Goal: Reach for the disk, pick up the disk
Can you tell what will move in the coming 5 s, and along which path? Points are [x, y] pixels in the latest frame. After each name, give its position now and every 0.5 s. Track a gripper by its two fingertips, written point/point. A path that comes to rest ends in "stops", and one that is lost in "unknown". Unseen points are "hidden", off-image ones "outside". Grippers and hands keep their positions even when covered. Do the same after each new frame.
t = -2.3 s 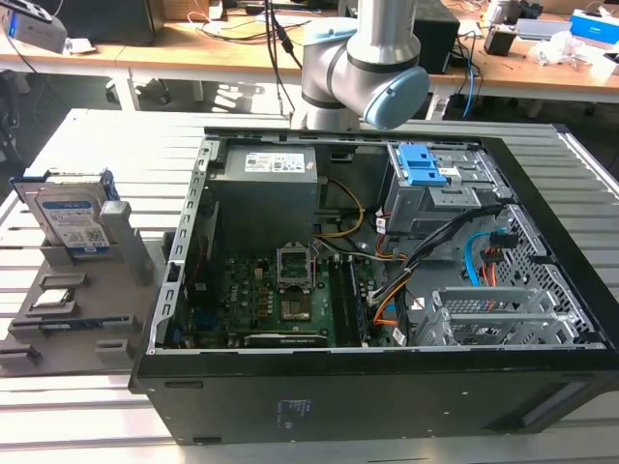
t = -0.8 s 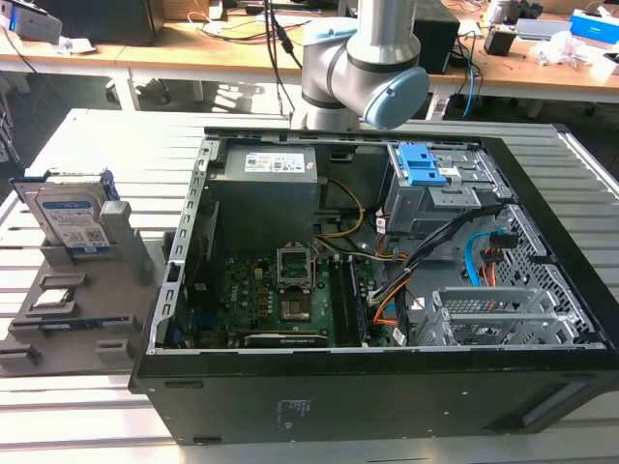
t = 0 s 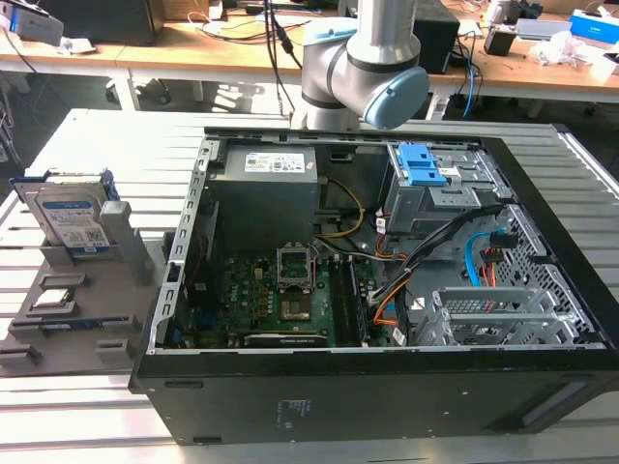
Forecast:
gripper: [10, 171]/[10, 171] [10, 171]/[10, 171] [11, 171]/[10, 171] [11, 171]/[10, 172] [11, 171]/[10, 172] [11, 171]/[10, 172] [12, 170]/[11, 171] [17, 163]/[17, 163] [23, 155]/[23, 155] stops

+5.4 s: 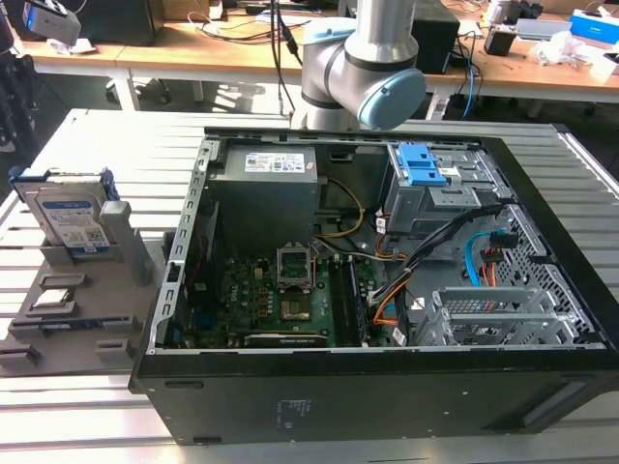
gripper: [28, 150]/[20, 160] [32, 144]/[15, 164] [31, 146]/[17, 165] [33, 152]/[21, 171] [38, 159]/[26, 178] [43, 166]/[31, 186] [48, 174]/[37, 193] [52, 181]/[41, 201] [56, 188]/[46, 208] stops

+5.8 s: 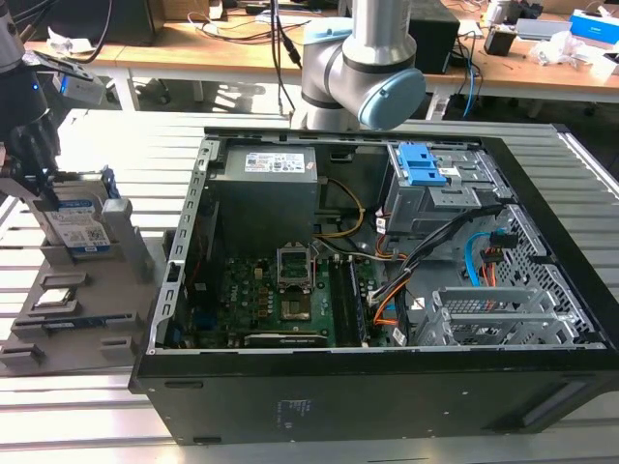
hard disk in blue caddy: [72, 212] [71, 209] [70, 206] [69, 203] [68, 201] [66, 197] [65, 193] [63, 187] [60, 179] [57, 171] [54, 163]
gripper: [54, 192]/[48, 206] [54, 192]/[47, 206] [54, 192]/[47, 206] [53, 189]/[45, 203] [48, 181]/[41, 195] [45, 175]/[37, 189] [43, 171]/[35, 185] [40, 165]/[32, 179] [35, 157]/[27, 170] [30, 147]/[21, 161] [24, 136]/[15, 150]

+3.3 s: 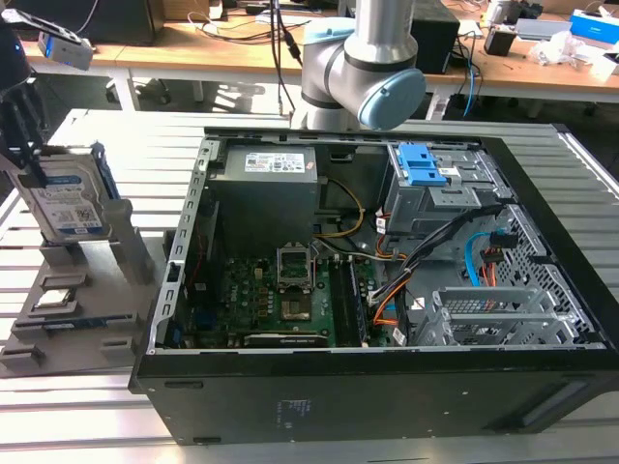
hard disk in blue caddy: [64, 190] [61, 182] [58, 174] [55, 166] [52, 158] [49, 149] [44, 139] [39, 125] [34, 114] [30, 102] [25, 92]
gripper: [41, 168]/[33, 182] [37, 160]/[29, 174] [32, 150]/[23, 164] [26, 140]/[17, 153] [21, 130]/[11, 143] [16, 121]/[5, 134] [9, 108]/outside [2, 95]/outside outside outside outside

